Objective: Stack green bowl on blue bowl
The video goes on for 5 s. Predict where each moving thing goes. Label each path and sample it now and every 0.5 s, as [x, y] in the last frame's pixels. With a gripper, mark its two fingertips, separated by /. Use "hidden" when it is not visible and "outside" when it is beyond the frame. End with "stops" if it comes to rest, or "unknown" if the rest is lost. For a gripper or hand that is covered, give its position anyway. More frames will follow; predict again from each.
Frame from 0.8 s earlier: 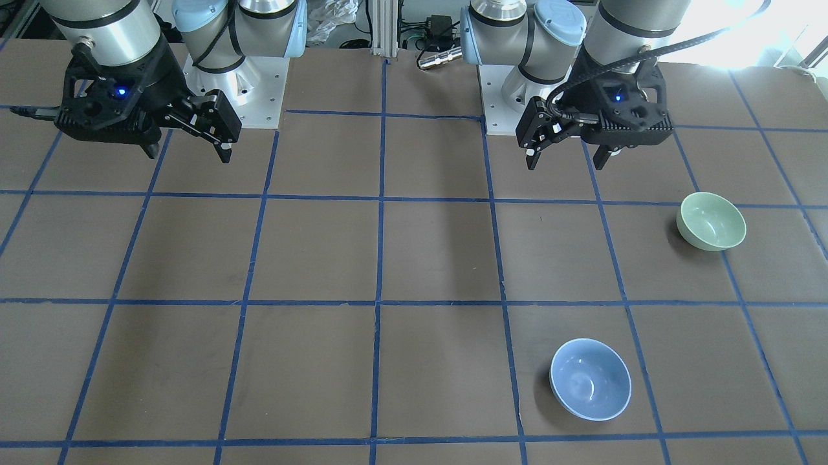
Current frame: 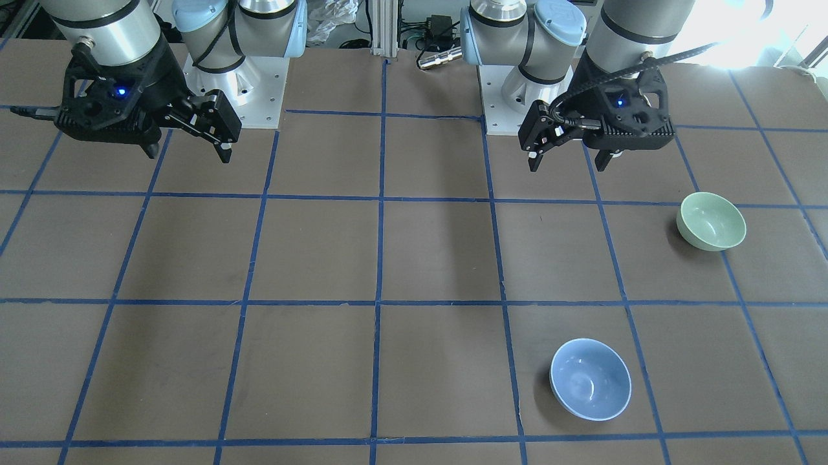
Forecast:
green bowl: [712, 222] [712, 222] [712, 222] [712, 222] [712, 222] [712, 222] [712, 222] [712, 222] [717, 222] [710, 232] [669, 267]
robot's left gripper: [594, 169]/[533, 169] [618, 194]/[559, 193] [681, 217]/[629, 214] [724, 225]/[677, 220] [747, 219]/[705, 213] [760, 213]/[720, 206] [758, 219]/[719, 213] [748, 223]/[721, 218] [733, 220]/[731, 220] [763, 233]/[761, 233] [745, 274]/[743, 274]

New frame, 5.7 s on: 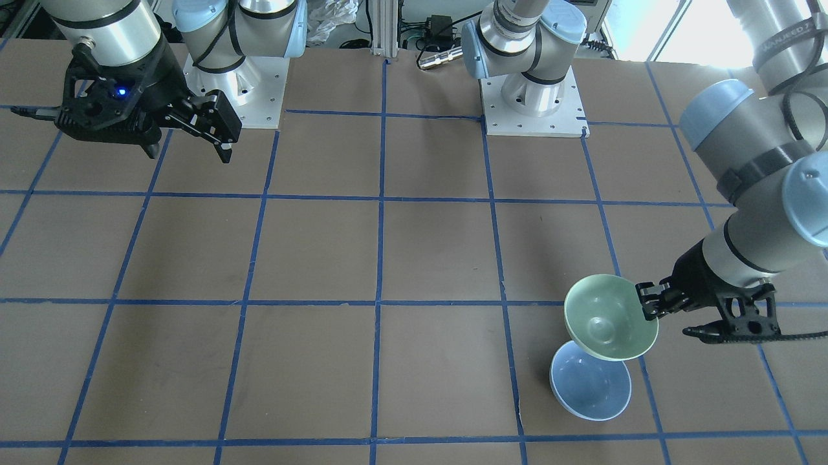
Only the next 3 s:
green bowl: [611, 318] [607, 356] [598, 367] [595, 374] stops
robot's left gripper: [649, 314]/[647, 314] [644, 348]/[642, 349] [632, 359]/[630, 360] [641, 363]/[622, 366] [654, 331]/[599, 333] [620, 242]/[556, 238] [606, 187]/[543, 183]

